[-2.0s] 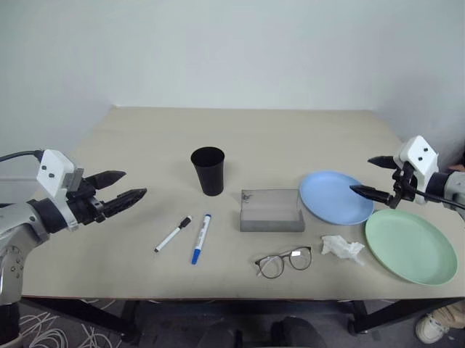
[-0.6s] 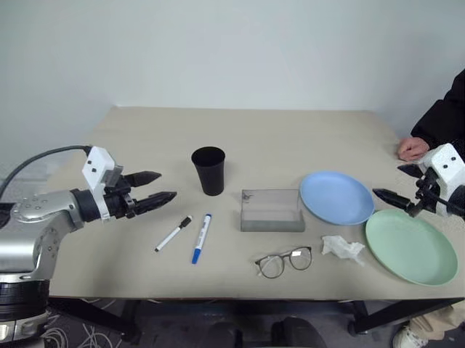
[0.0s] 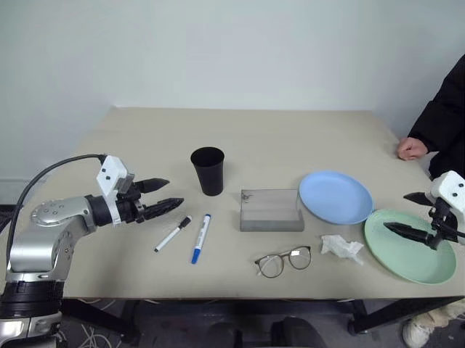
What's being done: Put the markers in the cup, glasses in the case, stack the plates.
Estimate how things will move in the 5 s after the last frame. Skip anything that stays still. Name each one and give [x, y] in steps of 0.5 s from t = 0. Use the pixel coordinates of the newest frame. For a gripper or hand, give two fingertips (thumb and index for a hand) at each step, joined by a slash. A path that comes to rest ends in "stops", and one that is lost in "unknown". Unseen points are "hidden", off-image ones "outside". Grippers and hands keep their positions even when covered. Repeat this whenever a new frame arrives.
green plate: [411, 246] [411, 246] [411, 246] [402, 232] [403, 218] [400, 188] [344, 181] [326, 178] [329, 184] [332, 185] [328, 188]
left gripper: [170, 181]/[185, 199] [166, 189]/[181, 207] [159, 190]/[176, 209] [156, 191]/[173, 209] [153, 191]/[171, 210] [152, 190]/[170, 208] [150, 189]/[169, 206] [145, 187]/[165, 204] stops
right gripper: [403, 196]/[383, 224] [390, 219]/[376, 248] [379, 234]/[368, 261] [379, 235]/[371, 249] [384, 228]/[379, 233] [380, 199]/[376, 204] [331, 196]/[328, 201] [315, 194]/[312, 199] [318, 199]/[315, 204] [318, 199]/[315, 205] [344, 181]/[333, 203]
human hand: [400, 156]/[397, 152] [412, 159]/[407, 156] [407, 156]/[414, 165] [399, 155]/[403, 164] [394, 154]/[395, 164] [400, 150]/[401, 160] stops

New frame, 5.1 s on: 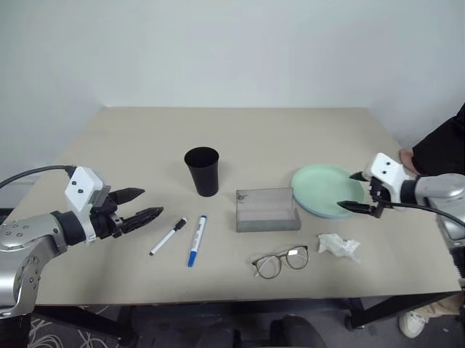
crumpled white tissue: [338, 246] [338, 246] [338, 246] [336, 241] [331, 190] [324, 181] [321, 188] stops
left gripper: [145, 191]/[164, 208] [146, 189]/[164, 207] [146, 188]/[165, 205] [145, 187]/[164, 204] [147, 185]/[166, 202] [165, 178]/[183, 197] [202, 171]/[218, 193] [255, 194]/[263, 219] [277, 217]/[283, 245] [283, 228]/[289, 255] [282, 238]/[285, 254]
right gripper: [349, 177]/[336, 203] [341, 209]/[333, 237] [333, 225]/[327, 252] [331, 234]/[328, 244] [331, 188]/[328, 193] [327, 173]/[323, 179] [337, 156]/[329, 172] [327, 174]/[325, 193] [323, 190]/[325, 212] [322, 192]/[324, 214] [322, 193]/[323, 216]

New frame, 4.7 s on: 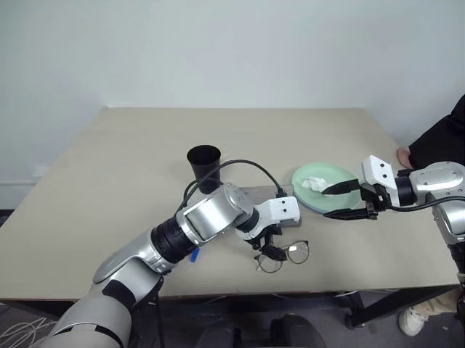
thin-framed eyeglasses: [283, 257] [283, 254] [281, 233] [280, 211] [278, 207] [273, 209] [273, 215] [271, 214] [268, 211] stops
left gripper: [282, 232]/[286, 258] [282, 241]/[284, 252] [280, 225]/[282, 229] [279, 203]/[281, 207] [278, 200]/[279, 204] [272, 202]/[273, 206] [272, 209]/[273, 213] [269, 204]/[270, 217] [267, 190]/[268, 202] [269, 175]/[270, 178] [260, 175]/[262, 179]
right gripper: [321, 193]/[323, 215] [322, 194]/[323, 216] [323, 193]/[324, 215] [324, 190]/[324, 212] [323, 188]/[323, 210] [322, 187]/[322, 209] [321, 187]/[320, 209] [320, 189]/[319, 210] [318, 189]/[318, 211] stops

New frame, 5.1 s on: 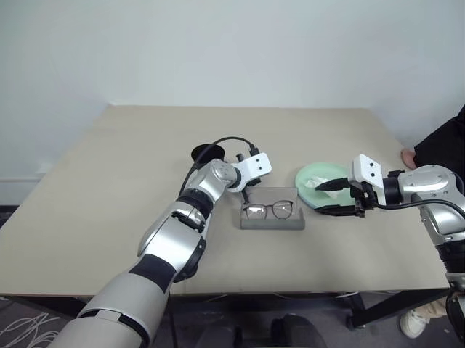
gray glasses case: [271, 209] [271, 211] [272, 214] [272, 217] stops
white marker with blue cap: [201, 236] [201, 236] [201, 236] [201, 236] [201, 236] [201, 236] [201, 236] [201, 236] [201, 236] [195, 234] [210, 200]
left gripper: [259, 178]/[261, 181] [260, 185]/[262, 189] [265, 193]/[266, 196] [262, 200]/[264, 203] [257, 207]/[259, 210] [241, 174]/[243, 177] [209, 187]/[221, 195] [195, 202]/[212, 210] [197, 216]/[214, 225] [200, 220]/[207, 225] [219, 189]/[223, 193]
right gripper: [315, 189]/[314, 210] [315, 189]/[314, 210] [313, 189]/[312, 210] [313, 189]/[312, 210] [313, 188]/[312, 209] [312, 188]/[311, 209] [308, 188]/[307, 209] [306, 187]/[305, 209] [304, 187]/[304, 209] stops

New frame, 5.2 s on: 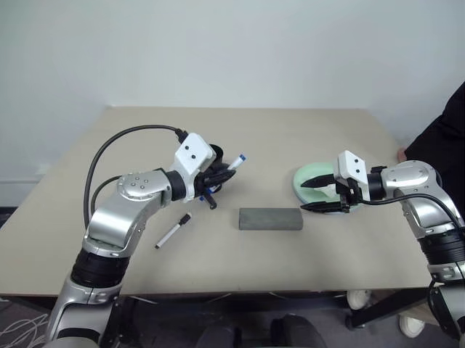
white marker with blue cap: [222, 178] [209, 133] [192, 127] [196, 124] [195, 110] [212, 115] [214, 125] [209, 167] stops
left gripper: [231, 167]/[235, 172] [211, 120]/[217, 123] [189, 113]/[196, 114] [194, 110]/[202, 111] [192, 96]/[200, 97] [210, 101]/[217, 103] [211, 111]/[219, 112] [199, 109]/[229, 117] [182, 156]/[206, 171] [172, 199]/[191, 218] [175, 206]/[194, 223]
right gripper: [300, 186]/[299, 207] [299, 185]/[299, 206] [297, 184]/[296, 205] [297, 184]/[296, 205] [297, 183]/[297, 204] [302, 180]/[300, 201] [317, 167]/[313, 189] [317, 167]/[313, 188] [314, 168]/[310, 188] stops

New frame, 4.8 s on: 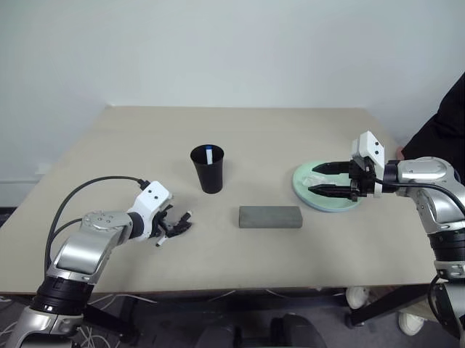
white marker with black cap: [175, 228] [175, 228] [175, 228] [175, 228] [175, 228] [173, 223] [172, 222] [172, 222] [173, 221] [178, 221] [207, 156]
left gripper: [173, 206]/[192, 224] [178, 207]/[197, 223] [182, 205]/[195, 220] [179, 206]/[190, 220] [186, 211]/[193, 218] [201, 208]/[205, 214] [203, 206]/[206, 213] [191, 203]/[196, 215] [191, 210]/[193, 217] [197, 212]/[198, 217] [219, 141]/[223, 145]
right gripper: [312, 170]/[307, 189] [311, 169]/[307, 189] [307, 170]/[303, 189] [306, 170]/[301, 189] [305, 170]/[301, 189] stops

